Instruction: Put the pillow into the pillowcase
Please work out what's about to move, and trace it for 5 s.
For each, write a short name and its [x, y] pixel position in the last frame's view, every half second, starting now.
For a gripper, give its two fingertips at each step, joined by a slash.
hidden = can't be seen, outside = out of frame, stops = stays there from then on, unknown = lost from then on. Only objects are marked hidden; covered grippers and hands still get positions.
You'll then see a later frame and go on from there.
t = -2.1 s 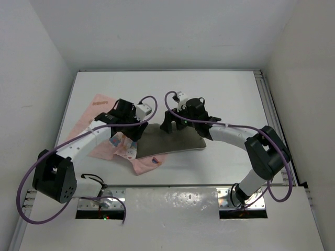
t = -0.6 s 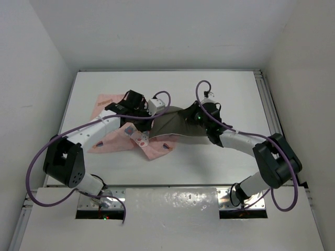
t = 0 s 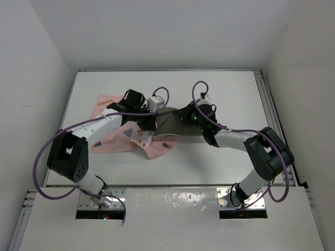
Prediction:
grey pillow with orange pattern: [179, 123] [178, 129] [173, 139] [173, 139] [173, 142] [175, 135] [179, 131] [183, 129] [182, 129] [180, 127] [177, 121]
pink bunny-print pillowcase: [124, 128] [126, 127] [120, 131] [120, 131] [118, 132] [132, 126] [144, 114] [145, 104] [145, 104] [143, 102] [137, 104]
robot's left gripper: [156, 129]/[156, 129] [158, 111]/[159, 111] [145, 115]/[152, 121] [143, 119]/[150, 126] [147, 124]/[147, 124] [161, 115]/[161, 116] [167, 114]/[168, 116] [139, 108]/[152, 116] [133, 135]/[146, 141] [143, 138]/[144, 138] [159, 127]/[159, 127]
robot's right gripper: [175, 111]/[175, 112] [173, 116]/[174, 116] [170, 124]/[182, 118] [165, 119]/[175, 117] [166, 132]/[166, 132] [168, 122]/[168, 122] [175, 113]/[175, 113] [184, 106]/[199, 107] [171, 127]/[184, 118] [170, 121]/[172, 121] [167, 101]/[168, 102]

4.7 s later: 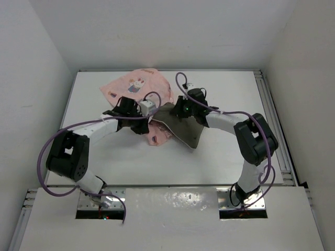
grey pillow with orange pattern: [181, 124] [175, 119] [171, 121] [167, 123] [164, 125] [160, 128] [167, 117] [176, 95] [178, 90] [177, 102] [174, 109]
pink bunny-print pillowcase: [142, 100] [134, 106] [130, 109] [126, 112] [122, 116] [128, 111] [140, 109] [154, 98] [152, 91] [150, 102] [149, 100]
robot's left gripper: [149, 132]/[149, 132] [160, 127]/[160, 127] [151, 128]/[154, 136] [143, 90]/[154, 99] [151, 102]/[153, 104] [165, 105]/[166, 105] [168, 105]/[169, 105] [177, 70]/[177, 71] [174, 65]/[175, 65] [166, 81]/[177, 86] [126, 85]/[141, 92]
robot's right gripper: [171, 112]/[172, 112] [164, 104]/[165, 104] [168, 106]/[182, 108] [181, 113]/[196, 117] [179, 123]/[183, 124] [171, 126]/[172, 126] [176, 119]/[177, 119] [176, 78]/[178, 78] [179, 81]/[181, 81] [179, 93]/[180, 93] [182, 107]/[183, 107]

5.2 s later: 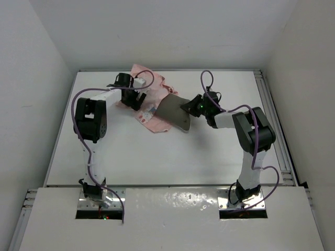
grey pillow with orange pattern: [172, 110] [177, 104] [175, 106] [172, 107] [172, 107] [169, 107] [169, 107] [170, 104] [171, 100] [171, 94] [170, 87]
pink bunny-print pillowcase: [148, 98] [136, 110] [133, 120] [133, 120] [136, 132] [148, 147] [150, 149] [149, 147] [148, 144] [151, 120] [154, 94]
robot's left gripper: [127, 101]/[139, 108] [144, 127]/[146, 140] [158, 95]/[162, 110] [125, 95]/[132, 98] [130, 114]/[137, 119] [140, 127]/[144, 135] [141, 113]/[148, 116] [153, 120]/[154, 121] [154, 106]/[154, 106] [153, 82]/[153, 82] [150, 70]/[151, 71]
robot's right gripper: [182, 107]/[183, 108] [182, 96]/[183, 97] [172, 91]/[182, 97] [189, 111]/[199, 115] [179, 123]/[185, 125] [188, 101]/[193, 103] [193, 111]/[202, 116] [194, 118]/[195, 118] [195, 109]/[195, 109] [199, 83]/[199, 83] [205, 61]/[205, 62]

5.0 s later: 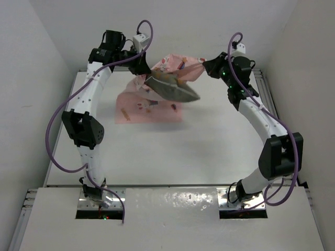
grey pillow with orange pattern: [170, 87] [162, 92] [161, 97] [170, 109] [173, 114] [173, 115] [174, 115] [175, 114] [176, 116] [177, 118] [177, 119]
pink bunny-print pillowcase: [154, 94] [160, 85] [158, 85] [160, 92] [159, 95] [159, 95] [158, 95] [153, 93] [153, 96] [153, 99] [153, 100]
robot's left gripper: [150, 71]/[151, 71] [147, 71]/[147, 71] [146, 67]/[147, 67] [159, 100]/[160, 100] [158, 101]/[164, 105] [149, 100]/[155, 106] [152, 107]/[153, 107] [151, 98]/[151, 99] [150, 104]/[155, 110] [161, 110]/[165, 118] [156, 113]/[160, 120]
robot's right gripper: [205, 62]/[205, 62] [205, 60]/[205, 61] [201, 64]/[201, 65] [194, 83]/[196, 84] [193, 101]/[207, 104] [176, 112]/[191, 112] [178, 112]/[183, 112] [184, 110]/[184, 110] [176, 104]/[186, 103] [184, 96]/[194, 98] [183, 91]/[193, 97]

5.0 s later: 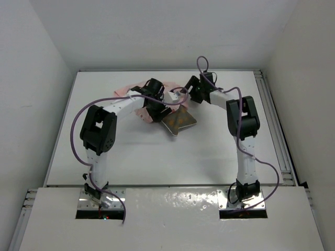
grey pillow with orange pattern: [177, 119] [177, 121] [182, 111] [177, 101] [150, 98] [129, 118] [129, 122] [128, 122] [125, 118] [118, 110] [103, 105]
pink bunny-print pillowcase: [153, 100] [152, 100] [158, 94] [158, 85] [148, 72] [144, 93] [143, 96] [141, 94] [137, 91] [131, 82] [127, 87]
robot's left gripper: [156, 113]/[161, 121] [158, 120]/[159, 121] [156, 90]/[157, 91] [151, 73]/[151, 73] [133, 46]/[133, 46] [145, 95]/[146, 95] [144, 92]/[144, 93] [142, 92]/[143, 92] [123, 74]/[123, 75] [124, 54]/[125, 54] [128, 66]/[128, 66]
robot's right gripper: [182, 93]/[191, 99] [182, 104]/[182, 104] [196, 77]/[196, 77] [201, 63]/[201, 63] [224, 26]/[224, 26] [179, 88]/[183, 88] [155, 115]/[166, 106] [149, 117]/[155, 111] [167, 84]/[168, 84] [191, 43]/[191, 43] [165, 66]/[174, 58]

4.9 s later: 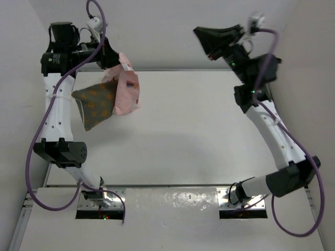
grey pillow with orange pattern: [97, 103] [118, 109] [130, 113] [145, 111] [150, 110] [162, 99] [171, 92] [150, 113] [169, 105] [164, 114] [159, 121]
pink bunny-print pillowcase: [123, 86] [138, 88] [139, 87] [139, 84] [137, 84] [146, 78] [153, 73] [135, 92] [137, 103] [133, 108] [129, 110]
robot's left gripper: [126, 59]/[126, 60] [132, 67]/[133, 67] [135, 68]/[135, 68] [136, 69]/[137, 70] [135, 69]/[135, 69] [124, 63]/[124, 64] [131, 63]/[131, 63] [148, 75]/[148, 76] [146, 75]/[147, 75] [145, 82]/[146, 82] [144, 86]/[145, 86]
robot's right gripper: [194, 29]/[195, 28] [147, 106]/[155, 93] [153, 92]/[161, 88] [142, 100]/[150, 94] [152, 98]/[152, 98] [170, 71]/[170, 71] [173, 67]/[174, 67] [158, 80]/[159, 80] [161, 86]/[167, 86] [169, 85]/[176, 87] [159, 100]/[165, 103]

